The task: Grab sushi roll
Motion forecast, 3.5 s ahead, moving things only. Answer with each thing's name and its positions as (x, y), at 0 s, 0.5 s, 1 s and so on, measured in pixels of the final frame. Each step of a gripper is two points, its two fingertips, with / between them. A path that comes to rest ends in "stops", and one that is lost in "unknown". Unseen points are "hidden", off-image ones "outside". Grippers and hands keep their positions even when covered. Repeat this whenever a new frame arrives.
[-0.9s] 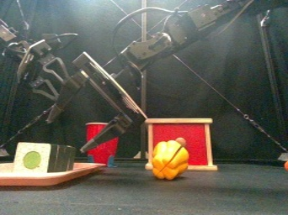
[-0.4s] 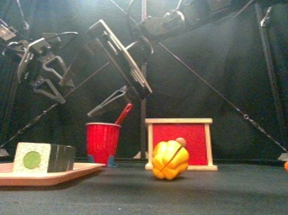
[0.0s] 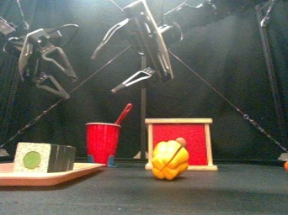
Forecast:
toy sushi roll: (44, 158) (44, 158) (44, 158) (44, 158) (44, 158) (44, 158) (45, 158) (48, 149)
left gripper: (68, 97)/(76, 80) (69, 85)/(78, 66) (45, 92)/(61, 81) (26, 112)/(50, 105) (23, 144)/(54, 133) (36, 153)/(74, 147) (41, 158)/(68, 158) (43, 150)/(68, 149)
right gripper: (92, 59)/(112, 92) (132, 43)/(140, 77) (171, 25)/(170, 59) (192, 21)/(186, 56) (198, 20)/(192, 56) (200, 19)/(193, 56) stops

